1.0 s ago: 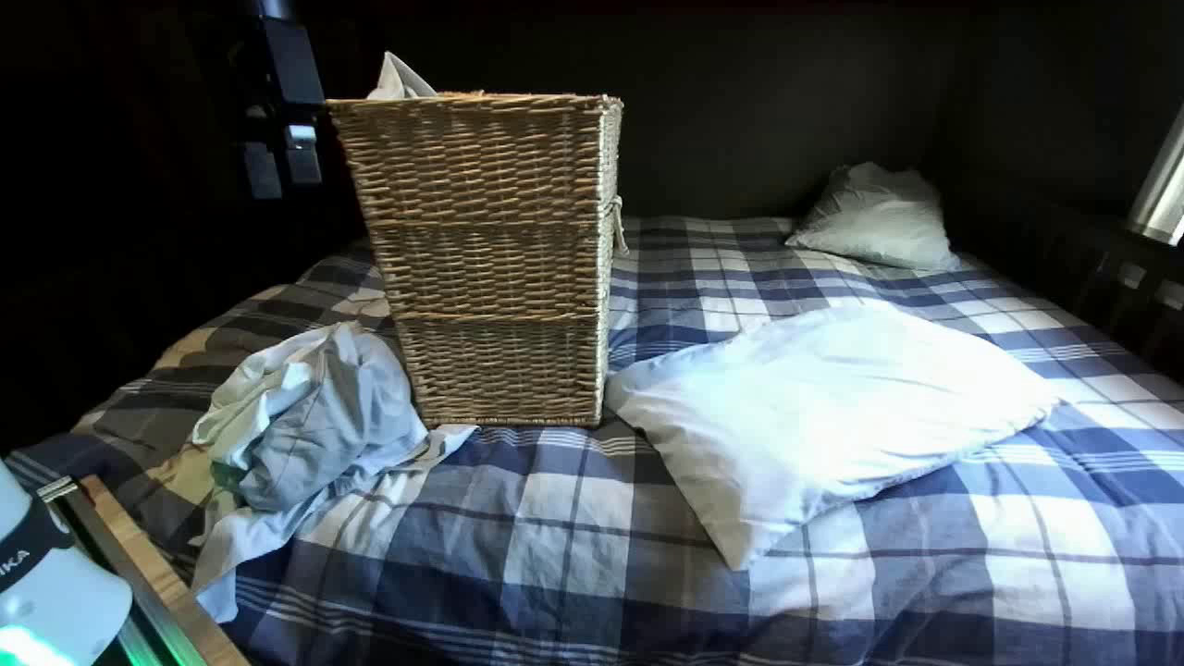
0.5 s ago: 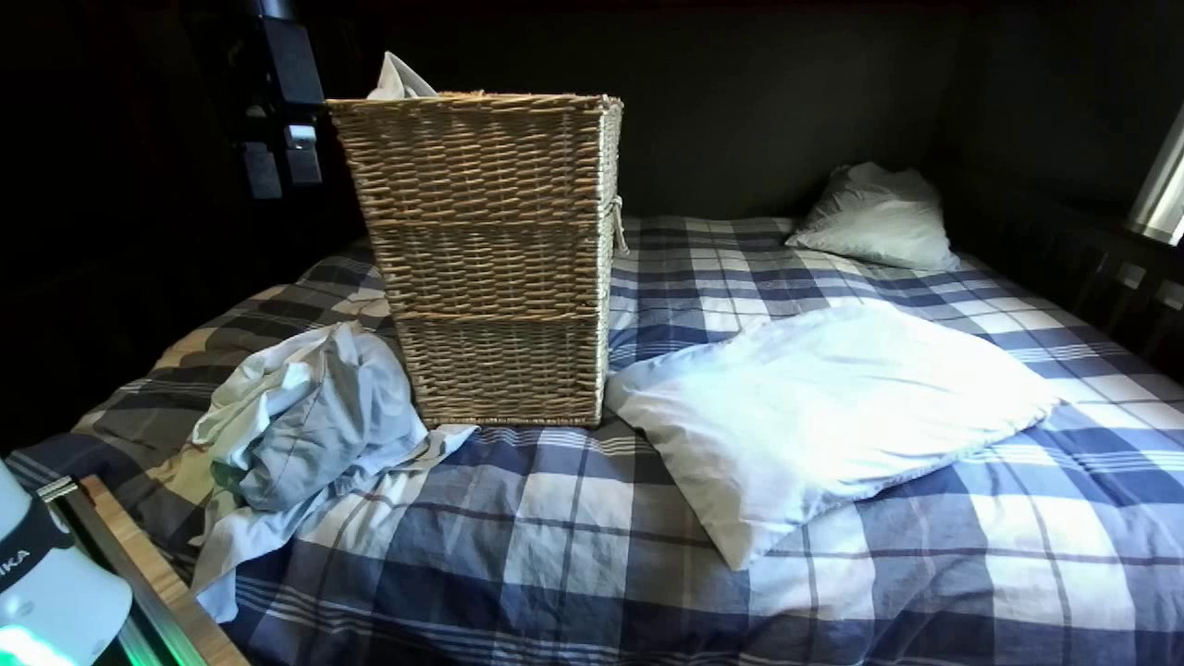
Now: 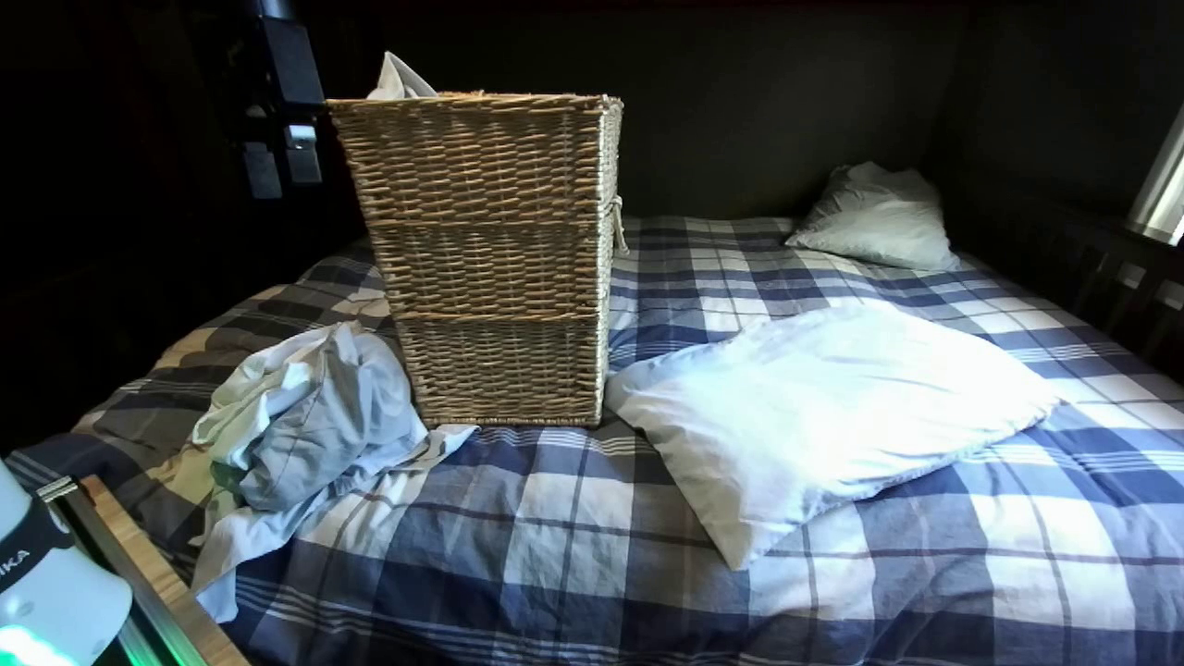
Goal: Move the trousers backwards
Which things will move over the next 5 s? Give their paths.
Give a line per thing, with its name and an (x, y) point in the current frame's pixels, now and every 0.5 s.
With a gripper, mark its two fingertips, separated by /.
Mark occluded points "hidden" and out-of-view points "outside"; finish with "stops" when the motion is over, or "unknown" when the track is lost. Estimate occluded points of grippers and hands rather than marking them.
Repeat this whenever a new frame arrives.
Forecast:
gripper: (308, 184)/(272, 199) (308, 184)/(272, 199) (308, 184)/(272, 199) (305, 188)/(262, 197) (263, 251)/(213, 236) (294, 290)/(244, 278) (301, 284)/(249, 273) (337, 279)/(284, 271) (349, 338)/(295, 328) (329, 375)/(303, 371) (328, 367)/(326, 367)

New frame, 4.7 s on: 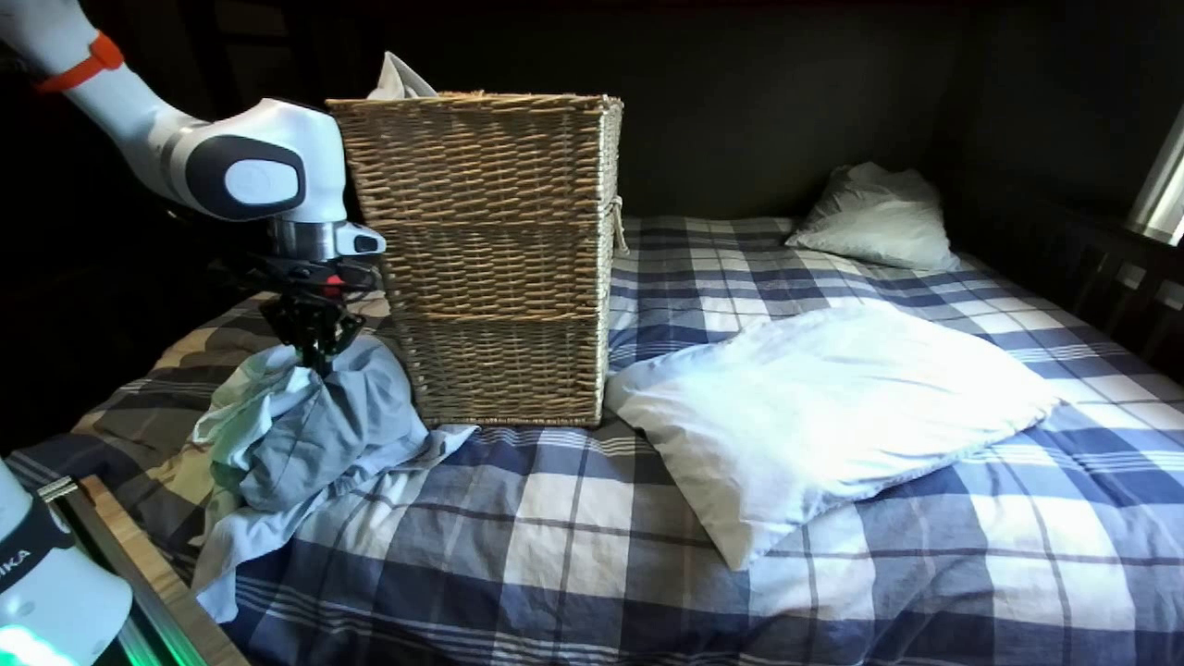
grey trousers: (307, 414) (310, 401) (306, 346) (287, 266) (270, 217) (261, 204) (234, 189) (225, 195) (270, 221) (310, 326) (314, 337)
gripper: (326, 375)/(310, 372) (328, 358)/(327, 358) (306, 277)/(304, 277) (263, 125)/(262, 125) (222, 19)/(220, 19) (221, 21)/(220, 21) outside outside (190, 2)/(189, 3) (212, 44)/(184, 56) (154, 41)/(69, 46)

